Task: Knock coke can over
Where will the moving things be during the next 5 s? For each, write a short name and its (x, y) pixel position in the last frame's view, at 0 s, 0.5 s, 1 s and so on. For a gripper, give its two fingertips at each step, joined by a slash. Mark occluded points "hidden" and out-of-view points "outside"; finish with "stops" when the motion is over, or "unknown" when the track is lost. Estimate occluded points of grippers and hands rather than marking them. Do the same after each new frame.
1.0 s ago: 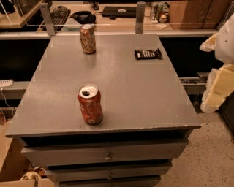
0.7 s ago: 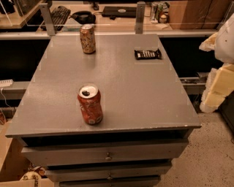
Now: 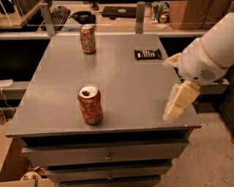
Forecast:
red coke can: (90, 104) (90, 104) (90, 104) (90, 104) (97, 99) (107, 91) (116, 84) (125, 80) (128, 80) (120, 75) (112, 72)
robot gripper: (167, 118)/(164, 63) (136, 123)/(135, 69) (108, 125)/(111, 71) (92, 129)/(98, 80) (93, 120)/(99, 80) (102, 106)/(107, 76) (111, 92)/(116, 71) (121, 89)/(123, 67) (124, 89)/(125, 68) (118, 85)/(117, 63) (111, 82)/(110, 60)

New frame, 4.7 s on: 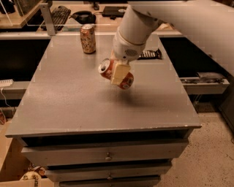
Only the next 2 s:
red coke can: (116, 74) (110, 72) (104, 76) (97, 82) (90, 88)
robot gripper: (115, 83)/(113, 61) (109, 81)/(109, 60) (111, 81)/(108, 54) (115, 83)/(109, 47) (120, 85)/(109, 39)

